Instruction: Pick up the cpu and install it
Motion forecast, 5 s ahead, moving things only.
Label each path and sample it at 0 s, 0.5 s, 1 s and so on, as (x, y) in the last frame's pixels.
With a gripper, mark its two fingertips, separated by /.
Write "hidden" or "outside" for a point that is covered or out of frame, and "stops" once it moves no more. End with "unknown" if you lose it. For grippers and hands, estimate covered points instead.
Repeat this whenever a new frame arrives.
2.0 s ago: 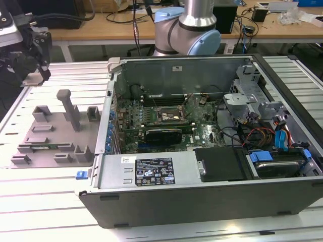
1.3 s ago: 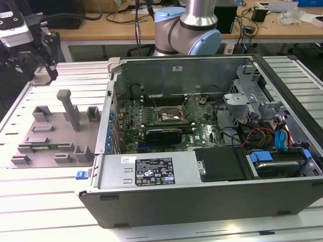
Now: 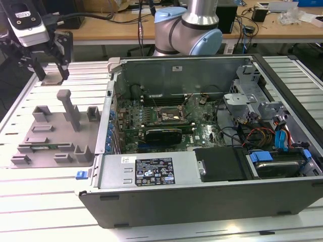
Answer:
silver square CPU: (52, 79) (51, 74) (51, 72) (52, 72) (58, 72) (65, 72) (72, 72) (80, 71) (89, 71) (98, 71) (105, 71)
gripper: (65, 77)/(45, 77) (64, 72)/(43, 72) (63, 71)/(42, 71) (66, 71)/(46, 71) (72, 71)/(52, 71) (80, 71)/(59, 71) (87, 71)/(67, 71) (95, 71)/(75, 71) (103, 71)/(83, 72) (112, 71)/(91, 72) (118, 71)/(98, 72)

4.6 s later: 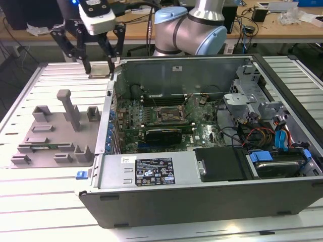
silver square CPU: (99, 71) (106, 71) (113, 71) (121, 71) (132, 71) (140, 71) (148, 71) (155, 71) (163, 71) (163, 72) (164, 75)
gripper: (113, 71)/(93, 72) (120, 71)/(99, 72) (128, 71)/(108, 72) (136, 71)/(116, 72) (144, 71)/(124, 72) (152, 71)/(132, 72) (161, 71)/(141, 72) (169, 72)/(149, 72) (174, 72)/(154, 72) (174, 73)/(154, 73) (175, 76)/(155, 76)

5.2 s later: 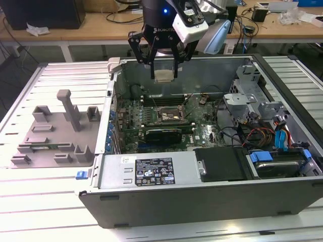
silver square CPU: (164, 76) (164, 80) (165, 83) (165, 86) (166, 89) (166, 92) (167, 95) stops
gripper: (175, 77)/(155, 78) (175, 81)/(156, 82) (175, 85)/(156, 85) (176, 88)/(157, 89) (176, 91)/(158, 92) (176, 94)/(159, 95) (177, 95)/(159, 96) stops

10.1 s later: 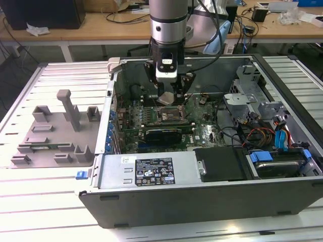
gripper: (176, 102)/(163, 96) (176, 103)/(164, 96) (175, 104)/(165, 96) (174, 105)/(165, 96) (174, 105)/(166, 96) (173, 106)/(167, 96) (172, 106)/(167, 96) (172, 106)/(168, 96) (171, 108)/(168, 98) stops

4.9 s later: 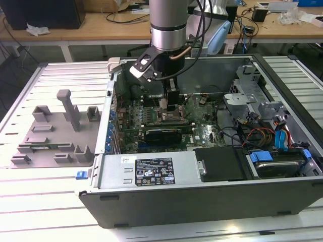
silver square CPU: (168, 103) (168, 104) (169, 104) (169, 105) (169, 106) (170, 108) (170, 109) (170, 111) stops
gripper: (171, 110)/(169, 100) (171, 111)/(169, 101) (172, 111)/(169, 100) (172, 112)/(170, 102) (173, 113)/(171, 103) (173, 114)/(171, 104) (173, 116)/(170, 106) (172, 118)/(170, 108) stops

